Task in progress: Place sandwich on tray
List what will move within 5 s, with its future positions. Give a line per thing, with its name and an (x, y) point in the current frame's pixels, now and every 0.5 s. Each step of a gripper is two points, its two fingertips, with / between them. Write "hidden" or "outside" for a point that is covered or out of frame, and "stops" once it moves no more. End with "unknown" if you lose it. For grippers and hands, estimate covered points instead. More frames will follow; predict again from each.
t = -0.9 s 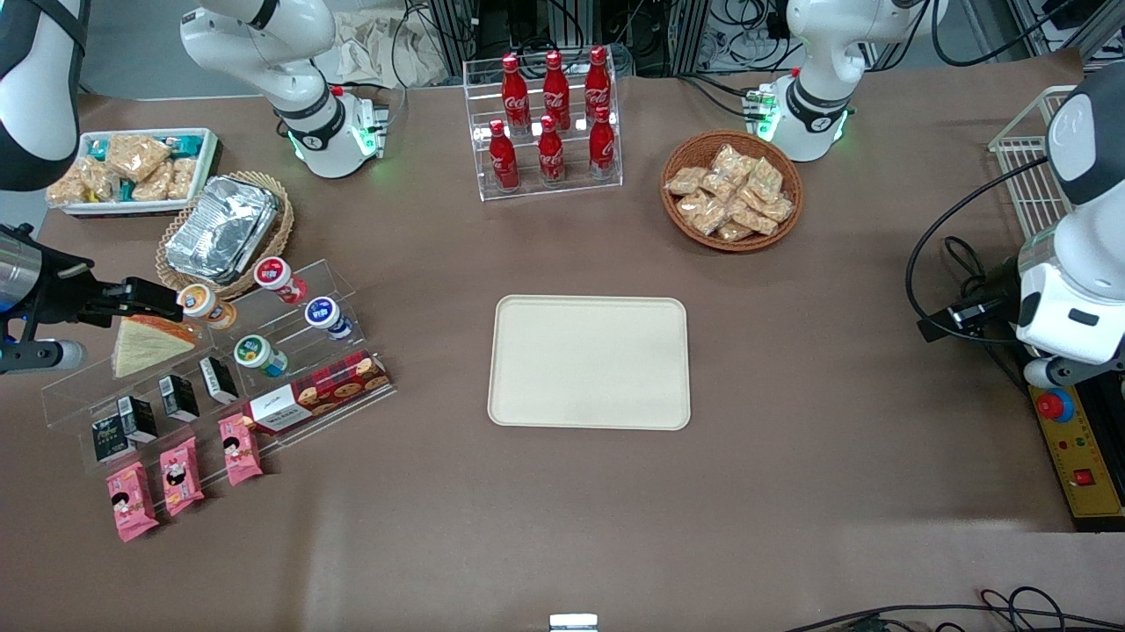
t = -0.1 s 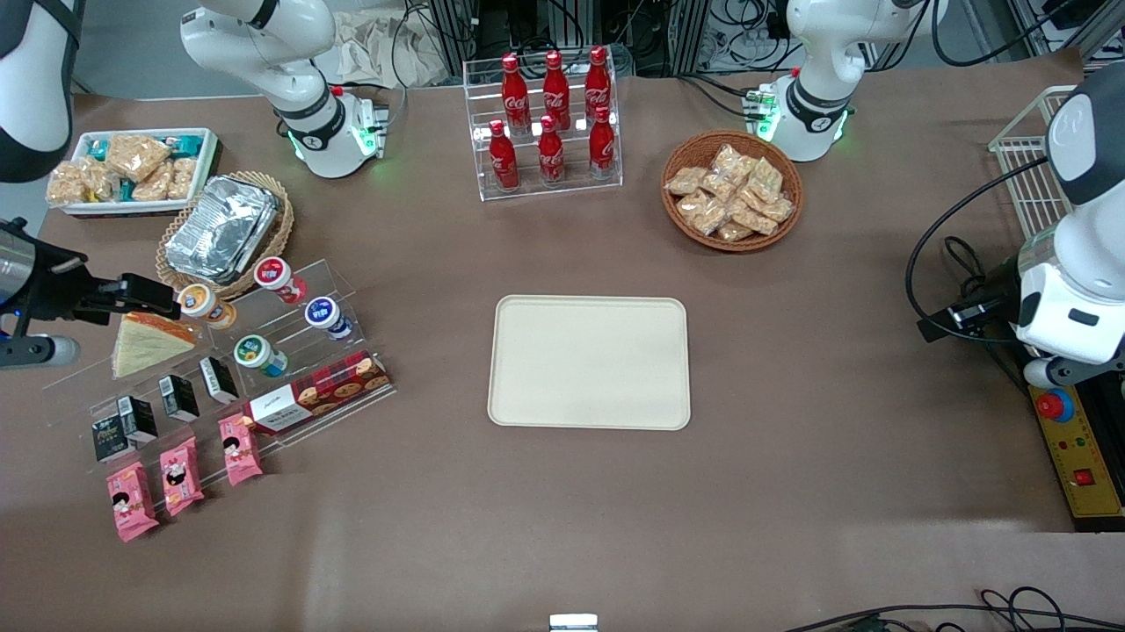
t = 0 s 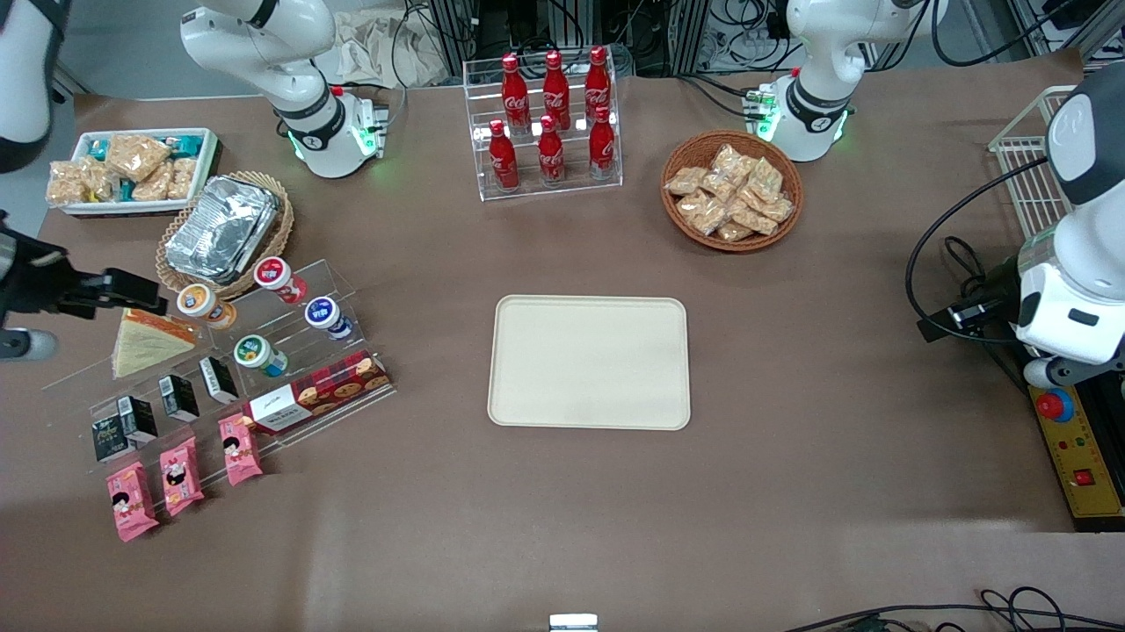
gripper: (99, 311)/(164, 308) (65, 288)/(121, 309) (63, 277)/(100, 320) (16, 274)/(40, 323) (54, 286)/(75, 333) (91, 284)/(110, 328) (102, 287)/(117, 332) (114, 298)/(124, 342) (127, 300)/(137, 343) (134, 309)/(144, 351) (137, 327)/(143, 347)

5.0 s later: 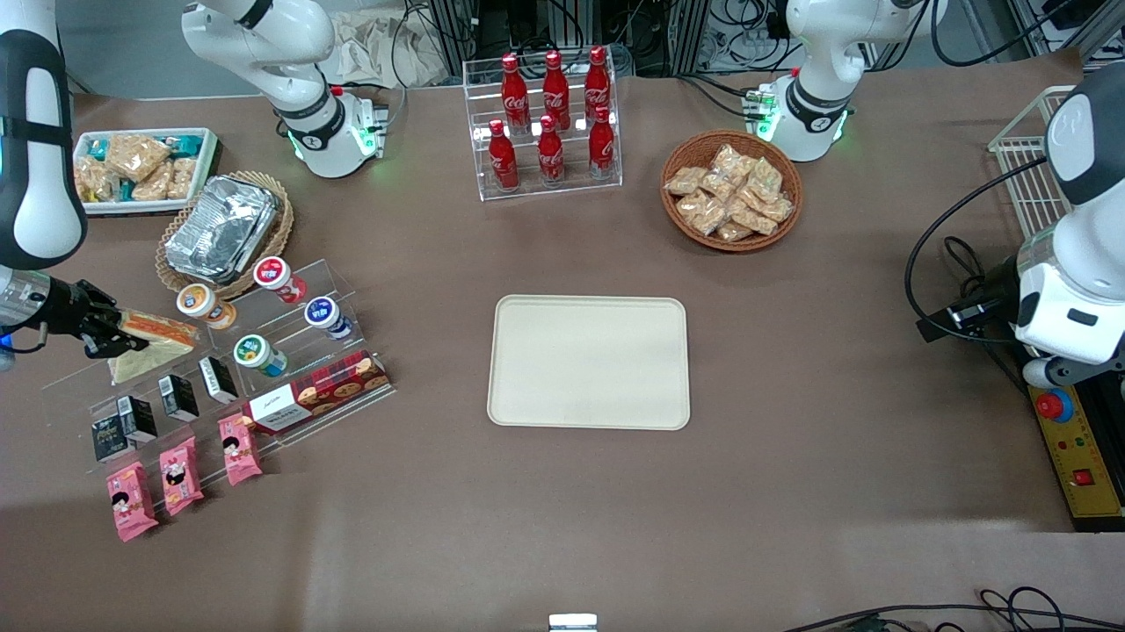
wrapped triangular sandwich: (146, 344) (134, 364) (168, 370) (271, 357) (372, 345) (444, 352) (516, 360) (587, 367) (583, 384) (580, 392) (580, 393)
gripper: (137, 328)/(143, 347) (98, 348)/(107, 364) (129, 352)/(146, 363) (239, 342)/(263, 343) (349, 326)/(374, 315) (459, 336)/(480, 321) (528, 359)/(541, 342) (567, 368)/(573, 351) (566, 388)/(568, 372) (571, 396)/(577, 362) (510, 401)/(538, 355)

